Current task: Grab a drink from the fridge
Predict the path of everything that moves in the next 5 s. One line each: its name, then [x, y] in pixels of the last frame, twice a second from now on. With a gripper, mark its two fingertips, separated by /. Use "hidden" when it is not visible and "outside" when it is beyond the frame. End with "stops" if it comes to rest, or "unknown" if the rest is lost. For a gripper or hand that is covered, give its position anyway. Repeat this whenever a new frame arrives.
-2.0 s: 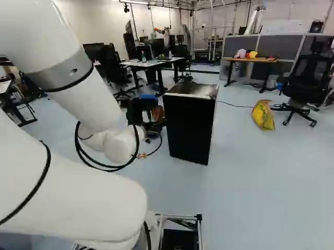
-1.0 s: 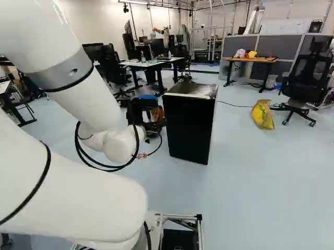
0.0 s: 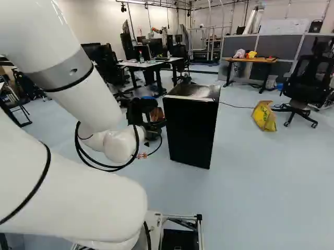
black mini fridge door: [190, 132] [184, 134] [176, 135] [176, 136] stops
black gripper with orange fingertips: [165, 118]/[143, 115] [165, 118]/[143, 115] [165, 118]/[143, 115] [165, 118]/[143, 115] [165, 118]/[143, 115] [165, 118]/[143, 115] [165, 118]/[142, 114] [161, 117]/[138, 113] [157, 116]/[135, 112] stops

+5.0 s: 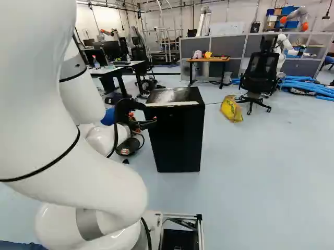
black gripper with orange fingertips: [156, 118]/[133, 113] [154, 118]/[133, 113] [152, 118]/[132, 113] [151, 118]/[132, 113] [151, 119]/[134, 114] [150, 118]/[135, 112] [151, 116]/[137, 110] [152, 115]/[139, 109] [154, 115]/[141, 109] [156, 115]/[143, 108] [157, 115]/[143, 108]

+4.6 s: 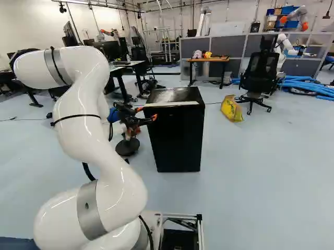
black mini fridge door: [176, 138] [176, 138] [176, 138] [176, 139] [176, 141] [176, 142] [176, 143] [177, 145] [178, 148] [180, 151] [182, 153]
black gripper with orange fingertips: [157, 115]/[143, 108] [157, 115]/[143, 108] [158, 116]/[144, 108] [158, 117]/[145, 109] [159, 118]/[147, 110] [160, 121]/[147, 113] [161, 124]/[146, 116] [162, 128]/[147, 120] [164, 133]/[149, 123] [167, 137]/[154, 126] [172, 142]/[161, 130]

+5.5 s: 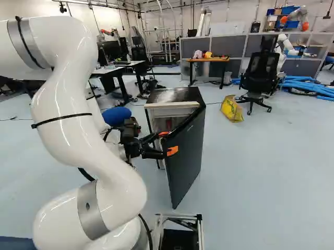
black mini fridge door: [185, 156] [189, 157] [194, 158] [198, 159] [203, 160] [208, 160] [214, 160] [220, 160] [226, 159] [228, 158] [229, 157]
black gripper with orange fingertips: [178, 148]/[169, 133] [183, 155]/[179, 136] [188, 161]/[189, 139] [190, 168]/[198, 144] [193, 171]/[206, 147] [197, 167]/[211, 144] [202, 160]/[218, 139] [209, 155]/[226, 135] [215, 151]/[233, 132] [219, 149]/[236, 130] [223, 145]/[233, 125]

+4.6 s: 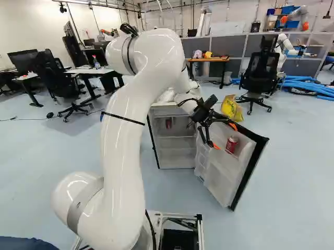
black gripper with orange fingertips: [220, 149]/[237, 130] [224, 145]/[233, 124] [227, 140]/[227, 118] [226, 134]/[219, 114] [224, 129]/[211, 111] [219, 126]/[202, 111] [213, 124]/[192, 112] [204, 124]/[181, 115] [194, 126]/[171, 120] [187, 129]/[163, 125] [185, 133]/[162, 128]

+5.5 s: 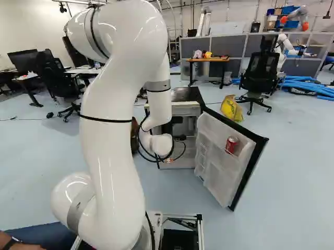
black gripper with orange fingertips: [185, 135]/[163, 132] [185, 137]/[163, 134] [186, 140]/[164, 136] [186, 143]/[165, 139] [186, 144]/[165, 141] [186, 146]/[166, 143] [186, 146]/[167, 144] [186, 145]/[167, 143] [186, 143]/[167, 140] [186, 140]/[167, 137] [186, 139]/[167, 136]

